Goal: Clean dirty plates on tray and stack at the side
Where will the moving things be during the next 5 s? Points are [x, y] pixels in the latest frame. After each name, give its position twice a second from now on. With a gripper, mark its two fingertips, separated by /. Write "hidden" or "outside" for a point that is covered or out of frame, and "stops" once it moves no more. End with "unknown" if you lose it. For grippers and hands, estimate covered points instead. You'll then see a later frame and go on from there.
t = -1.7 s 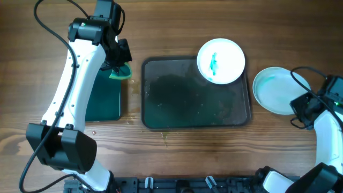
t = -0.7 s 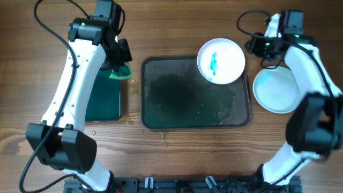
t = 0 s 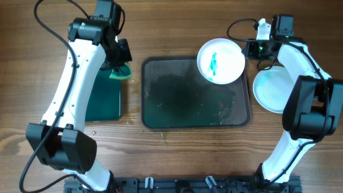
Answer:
white plate: [221, 61] [207, 73] [193, 85] [183, 90] [179, 89] [178, 89] [178, 89] [177, 91] stops
green sponge: [121, 68] [125, 69] [129, 71] [145, 77] [167, 89] [179, 92] [173, 87] [168, 93] [167, 88] [171, 88] [174, 92]
robot's left gripper: [119, 62]/[119, 62] [119, 62]/[119, 62] [120, 62]/[120, 62] [147, 74]/[147, 74] [167, 89]/[167, 89] [189, 93]/[189, 93] [168, 84]/[168, 84] [174, 95]/[174, 95] [180, 81]/[180, 81] [158, 84]/[158, 84] [188, 97]/[188, 97]
robot's right gripper: [243, 51]/[247, 51] [238, 58]/[238, 58] [226, 80]/[226, 80] [201, 90]/[202, 90] [201, 90]/[201, 90] [200, 90]/[200, 90] stops

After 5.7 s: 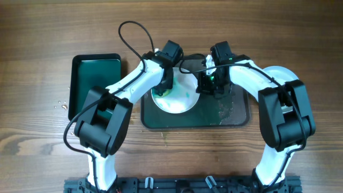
white plate: [175, 90] [185, 92] [201, 80] [212, 71] [208, 71] [203, 76] [233, 69] [268, 76] [282, 89] [280, 89] [278, 89]
green sponge: [164, 86] [141, 69] [140, 67] [140, 67] [140, 67] [140, 67] [140, 67] [140, 67] [131, 68] [107, 70] [95, 76]
robot's left gripper: [156, 85]/[156, 85] [140, 64]/[140, 64] [139, 63]/[139, 63] [140, 63]/[140, 63] [139, 63]/[140, 63] [139, 63]/[139, 63] [139, 63]/[139, 63] [139, 63]/[140, 63] [140, 62]/[140, 62] [116, 60]/[116, 60] [94, 76]/[95, 76]
robot's right gripper: [197, 92]/[198, 92] [209, 92]/[209, 92] [226, 76]/[227, 76] [231, 70]/[231, 70] [229, 68]/[229, 68] [223, 79]/[224, 79] [256, 74]/[256, 74] [299, 99]/[299, 99] [295, 96]/[300, 104] [271, 83]/[287, 99] [259, 78]/[278, 91]

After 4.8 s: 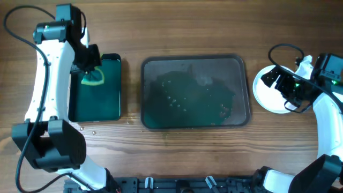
green sponge: [93, 72] [99, 84] stops
robot's left gripper: [92, 68]/[92, 68] [94, 81]/[102, 80] [78, 64]/[105, 59] [70, 54]/[100, 48] [70, 54]/[100, 48] [71, 54]/[101, 48] [71, 54]/[101, 48] [71, 54]/[101, 48] [71, 56]/[101, 50] [48, 69]/[87, 65] [82, 101]/[112, 99]
robot's right gripper: [262, 78]/[281, 91] [258, 80]/[277, 93] [257, 80]/[278, 91] [271, 87]/[303, 91] [274, 94]/[307, 96] [240, 97]/[272, 86] [235, 103]/[262, 97] stops

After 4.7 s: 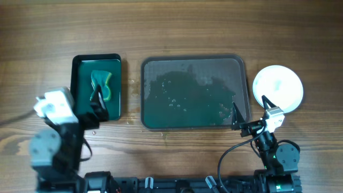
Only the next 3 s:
robot's left gripper: [63, 90]/[98, 87] [88, 102]/[116, 101] stops

